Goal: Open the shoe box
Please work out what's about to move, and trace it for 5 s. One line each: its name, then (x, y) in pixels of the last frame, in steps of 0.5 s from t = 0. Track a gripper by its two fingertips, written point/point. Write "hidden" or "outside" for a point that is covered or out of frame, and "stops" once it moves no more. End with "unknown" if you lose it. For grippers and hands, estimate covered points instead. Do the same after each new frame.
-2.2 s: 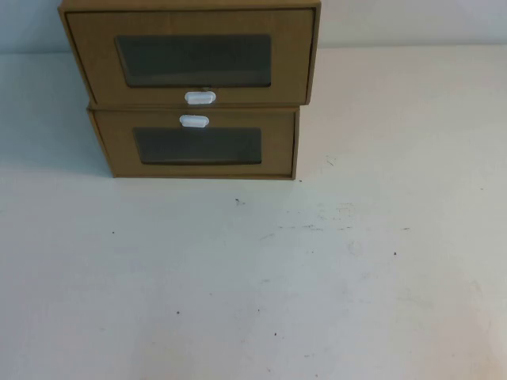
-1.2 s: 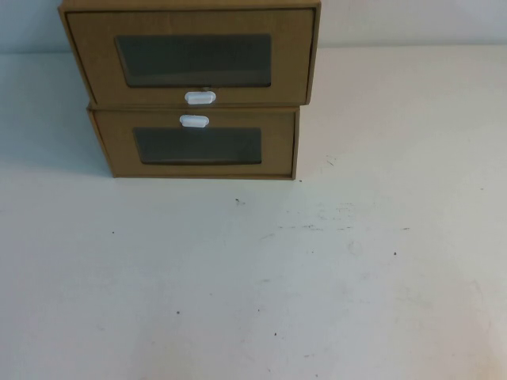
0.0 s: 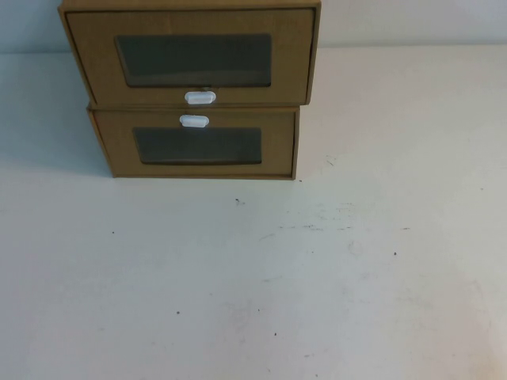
right gripper: outside outside outside outside outside outside outside outside (403, 199)/(401, 185) (332, 185)/(331, 172) (244, 167)/(245, 155)

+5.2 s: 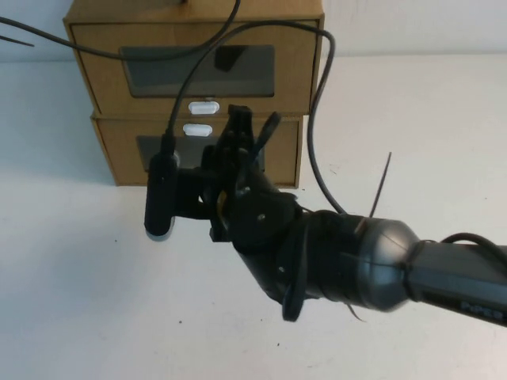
brown cardboard shoe box drawer: (195, 67) (195, 68) (196, 68) (196, 68) (196, 68) (195, 68) (195, 67) (196, 67) (199, 67) (201, 67) (206, 78)
right gripper: (208, 160)/(210, 148) (209, 140)/(210, 115) (209, 124)/(210, 89) (206, 122)/(207, 96) (205, 118)/(205, 102) (204, 114)/(205, 101) (204, 110)/(205, 100) (206, 109)/(206, 99) (208, 109)/(209, 100) (210, 109)/(211, 101) (216, 125)/(216, 115)

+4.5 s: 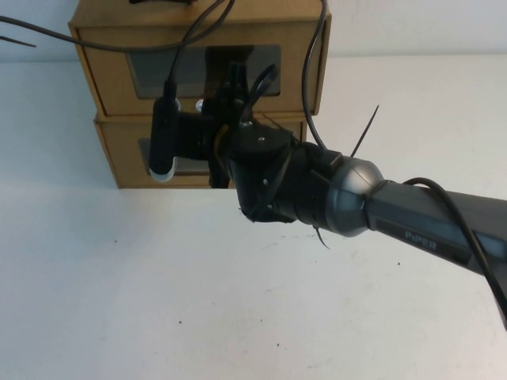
brown cardboard shoe box drawer: (201, 67) (206, 78) (211, 91) (217, 122) (219, 142) (219, 147) stops
left gripper: (135, 2)/(190, 2) outside outside outside outside outside outside outside outside outside (2, 319)/(13, 321)
right gripper: (210, 109)/(211, 101) (216, 125)/(216, 115) (222, 145)/(222, 135) (229, 214)/(229, 203) (234, 256)/(234, 246) (256, 278)/(259, 253) (290, 259)/(300, 221) (410, 117)/(404, 91) outside outside outside

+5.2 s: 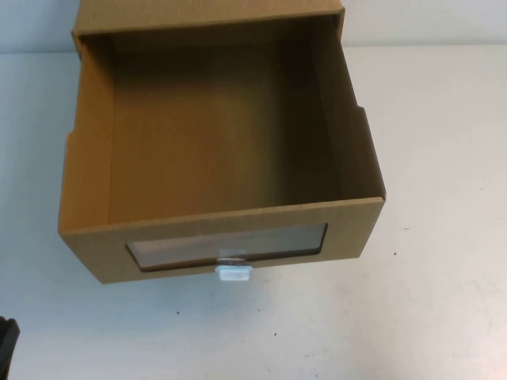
left gripper: (2, 319)/(13, 321) (2, 320)/(14, 322) (2, 320)/(14, 322) (3, 320)/(14, 322) (3, 320)/(15, 322) (37, 354)/(48, 357) (8, 341)/(17, 343) outside outside outside outside

